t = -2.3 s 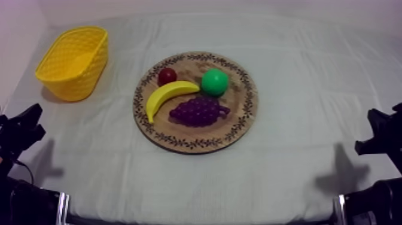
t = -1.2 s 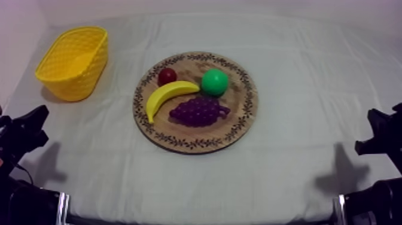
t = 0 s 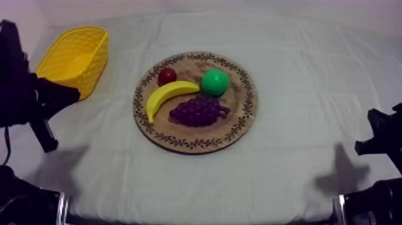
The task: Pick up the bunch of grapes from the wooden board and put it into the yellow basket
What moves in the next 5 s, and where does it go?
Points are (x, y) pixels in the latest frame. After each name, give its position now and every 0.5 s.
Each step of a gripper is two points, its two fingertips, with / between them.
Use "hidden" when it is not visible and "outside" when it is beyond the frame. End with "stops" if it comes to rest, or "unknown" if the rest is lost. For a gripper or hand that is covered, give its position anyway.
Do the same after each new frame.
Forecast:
robot's left gripper: (76, 100)/(76, 100) (114, 72)/(114, 72) (161, 76)/(161, 76) (180, 83)/(184, 98) (186, 81)/(197, 115) (188, 88)/(201, 126) (191, 89)/(206, 124) (192, 91)/(208, 126) (189, 94)/(204, 126) (191, 100)/(203, 124) (186, 96)/(199, 121)

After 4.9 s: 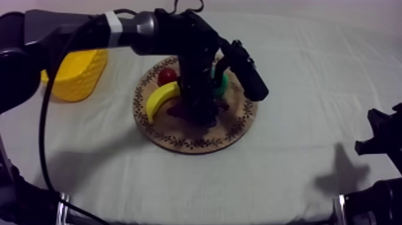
purple bunch of grapes: (196, 109) (187, 97) (170, 82) (139, 59) (104, 35) (81, 30) (58, 24) (69, 36) (75, 50) (77, 69) (74, 73)
robot's left gripper: (188, 98)/(201, 122) (178, 84)/(192, 111) (164, 74)/(179, 105) (131, 52)/(148, 76) (83, 29)/(103, 43) (45, 23)/(66, 30) (50, 25)/(71, 31) (63, 39)/(83, 43) (67, 47)/(86, 50) (61, 54)/(86, 57) (54, 49)/(79, 51)

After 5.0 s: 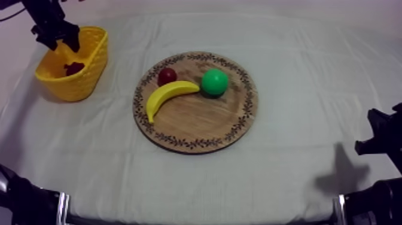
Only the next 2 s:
robot's left gripper: (54, 49)/(79, 51) (45, 40)/(61, 39) (32, 48)/(40, 48) (26, 71)/(27, 71) (32, 106)/(32, 106)

